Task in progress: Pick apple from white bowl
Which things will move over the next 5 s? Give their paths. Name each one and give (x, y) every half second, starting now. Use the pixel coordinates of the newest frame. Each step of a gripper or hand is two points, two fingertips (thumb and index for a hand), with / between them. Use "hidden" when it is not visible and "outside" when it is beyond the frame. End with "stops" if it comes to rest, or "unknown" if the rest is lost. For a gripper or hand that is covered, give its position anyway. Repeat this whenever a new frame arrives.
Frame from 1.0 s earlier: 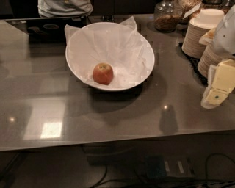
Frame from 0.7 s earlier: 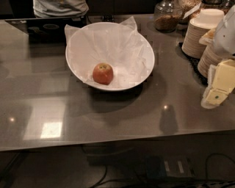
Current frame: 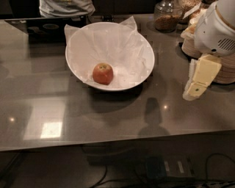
robot gripper: (188, 98)/(181, 35) (171, 90)/(164, 29) (165, 85)/(157, 25) (158, 82)/(152, 26) (145, 76)/(140, 28) (135, 69)/(131, 33) (127, 66)/(123, 37) (122, 69)/(116, 42) (117, 72)/(109, 46) (115, 77)/(107, 51) (112, 80)/(104, 55)

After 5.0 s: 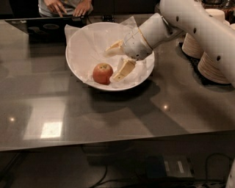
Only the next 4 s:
red apple: (103, 74) (103, 74) (102, 73) (102, 73) (102, 73) (102, 73) (105, 74) (105, 69) (106, 62)
robot gripper: (112, 80)/(104, 55) (110, 82)/(101, 57) (106, 84)/(98, 60) (104, 84)/(95, 63) (102, 83)/(94, 65) (102, 83)/(94, 65) (104, 84)/(96, 64) (104, 79)/(96, 59) (106, 74)/(97, 50)
human hand on the left: (66, 13)/(62, 17) (66, 11)/(63, 16) (64, 12)/(60, 16) (62, 10)/(60, 15) (58, 4)/(57, 10) outside outside outside outside

